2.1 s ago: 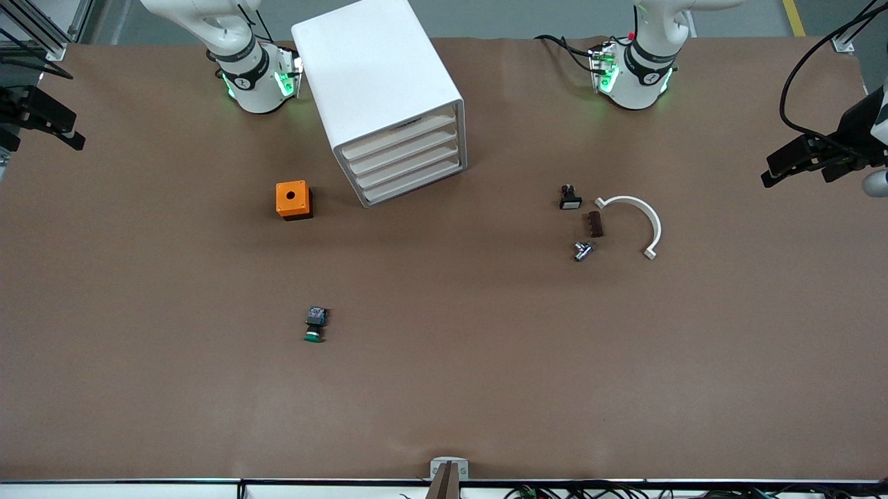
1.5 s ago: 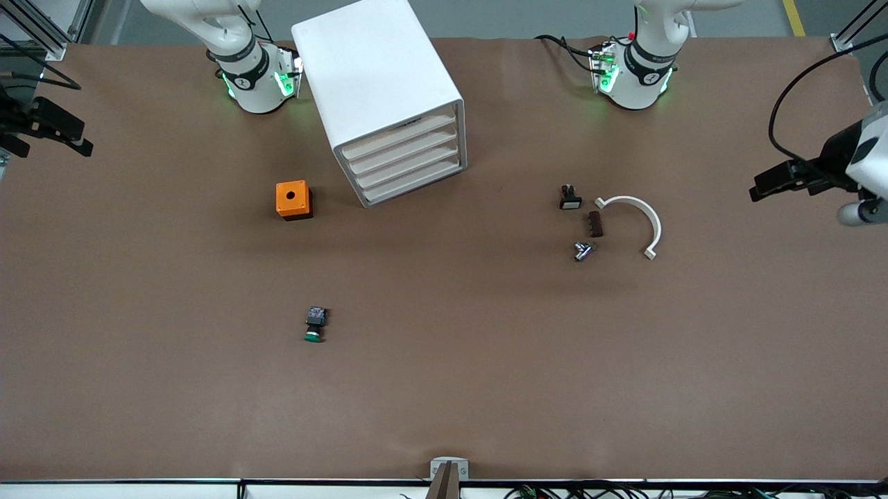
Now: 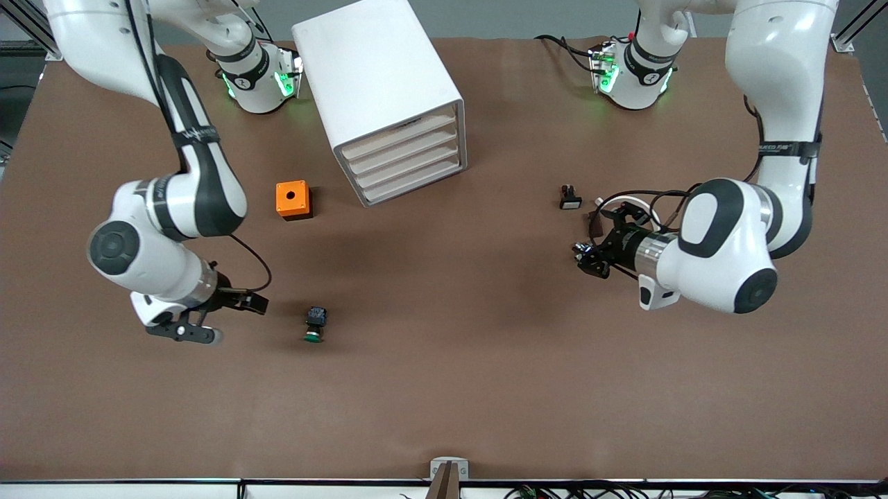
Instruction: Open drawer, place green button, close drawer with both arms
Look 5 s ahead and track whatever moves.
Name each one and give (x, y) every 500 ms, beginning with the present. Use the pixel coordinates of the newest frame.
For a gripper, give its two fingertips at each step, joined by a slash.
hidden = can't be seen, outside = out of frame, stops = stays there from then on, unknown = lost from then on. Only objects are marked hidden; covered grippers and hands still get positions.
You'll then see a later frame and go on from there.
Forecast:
green push button: (316, 324) (316, 324) (316, 324) (316, 324) (316, 324) (315, 324) (296, 318) (272, 298) (273, 273) (325, 246) (362, 226)
white drawer: (394, 141) (394, 141) (394, 141) (394, 141) (394, 141) (394, 141) (394, 141) (394, 141) (395, 143) (398, 150) (403, 160)
robot's left gripper: (574, 248)/(599, 213) (526, 237)/(539, 200) (495, 218)/(502, 188) (469, 191)/(472, 172) (454, 180)/(456, 167) (447, 179)/(448, 168) (436, 168)/(436, 157) (426, 154)/(425, 146) (422, 147)/(422, 143) (425, 152)/(425, 151) (438, 174)/(437, 172)
robot's right gripper: (223, 304)/(262, 311) (281, 308)/(317, 318) (295, 311)/(329, 320) (298, 312)/(332, 320) (301, 313)/(334, 322) (313, 316)/(329, 320) (302, 304)/(318, 308) (260, 281)/(275, 288) (284, 255)/(297, 266) (336, 231)/(347, 244) (382, 208)/(392, 221)

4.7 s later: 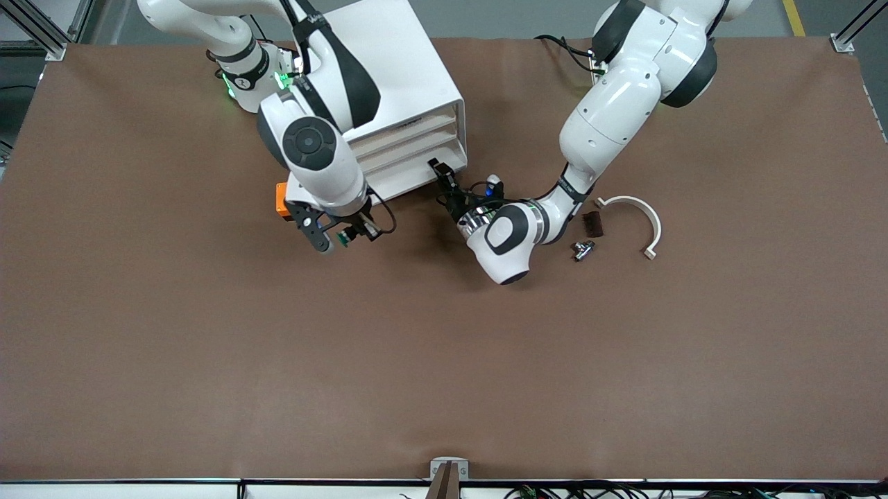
green push button: (351, 233) (374, 219) (396, 206) (416, 196) (424, 201) (429, 208) (429, 208) (429, 208) (429, 208) (429, 208) hidden
white drawer: (400, 152) (407, 168) (415, 183) (420, 194) (420, 194) (420, 194) (420, 194) (420, 194) (420, 194) (420, 194) (413, 179)
robot's left gripper: (430, 161)/(430, 159) (445, 188)/(445, 187) (455, 205)/(455, 202) (459, 230)/(464, 207) (458, 246)/(473, 214) (462, 253)/(484, 222) (471, 283)/(494, 255) (459, 299)/(486, 275) (458, 294)/(486, 272) (441, 270)/(469, 247) (420, 232)/(450, 212)
robot's right gripper: (359, 218)/(370, 231) (392, 200)/(402, 213) (410, 186)/(420, 199) (422, 183)/(431, 196) (429, 189)/(437, 202) (431, 195)/(443, 213) (407, 194)/(433, 222) (289, 230)/(329, 248) (141, 233)/(190, 240) (63, 224)/(117, 222) (24, 216)/(83, 216)

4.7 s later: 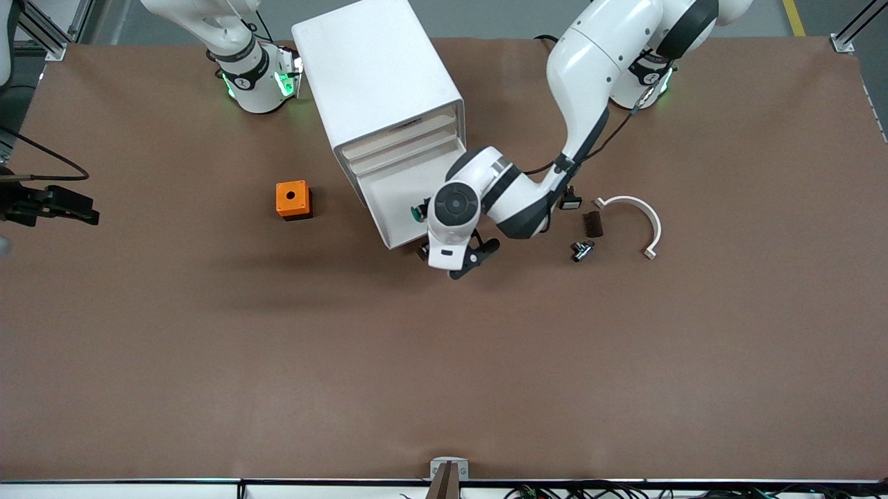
white drawer: (420, 194) (406, 165) (394, 141) stops
robot's left gripper: (430, 250)/(459, 228) (409, 215)/(439, 198) (395, 194)/(426, 178) (391, 186)/(421, 170) (389, 197)/(421, 181) (443, 235)/(479, 215) (561, 245)/(604, 225) (650, 254)/(694, 239) (711, 239)/(758, 231) (749, 206)/(800, 200) (776, 181)/(832, 176)
robot's right gripper: (37, 220)/(95, 219) (27, 204)/(86, 203) (21, 164)/(82, 161) (46, 150)/(104, 147) (42, 150)/(101, 147) (33, 149)/(91, 147) stops

